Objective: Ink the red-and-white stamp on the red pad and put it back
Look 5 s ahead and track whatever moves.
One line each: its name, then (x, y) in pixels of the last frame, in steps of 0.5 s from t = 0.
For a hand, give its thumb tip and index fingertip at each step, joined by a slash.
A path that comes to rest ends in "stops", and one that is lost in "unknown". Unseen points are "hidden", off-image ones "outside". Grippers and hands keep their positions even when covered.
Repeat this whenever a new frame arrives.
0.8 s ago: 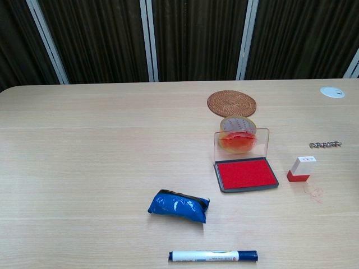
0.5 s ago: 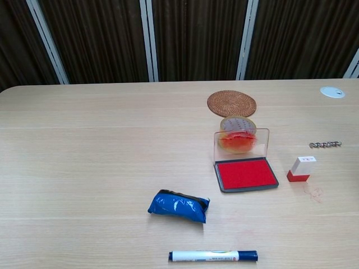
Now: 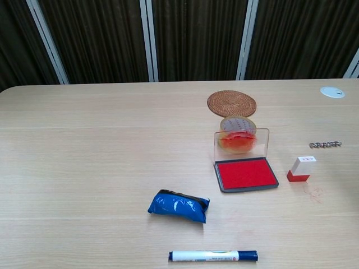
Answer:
red-and-white stamp: (301, 169) (301, 169) (301, 169) (301, 169) (301, 168) (283, 150) (252, 155) (235, 161) (237, 166) (239, 169) (248, 147)
right robot hand: outside outside (321, 167)/(306, 147) (309, 170)/(297, 157) (302, 166)/(294, 157) (283, 146)/(278, 140) (253, 152)/(247, 146) (235, 157)/(229, 151) (237, 163)/(231, 157) (238, 166)/(233, 160) (249, 144)/(242, 137)

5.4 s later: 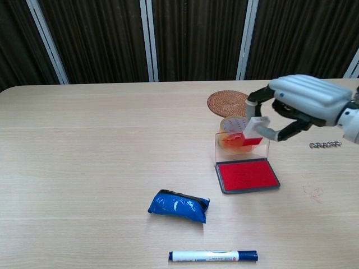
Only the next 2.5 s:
red-and-white stamp: (255, 131) (286, 145) (301, 164) (305, 168) stops
right robot hand: (256, 128)/(250, 120) (288, 142)/(282, 135) (302, 160)/(297, 154) (308, 175)/(298, 157) (311, 171)/(298, 148) (336, 76)/(355, 49)

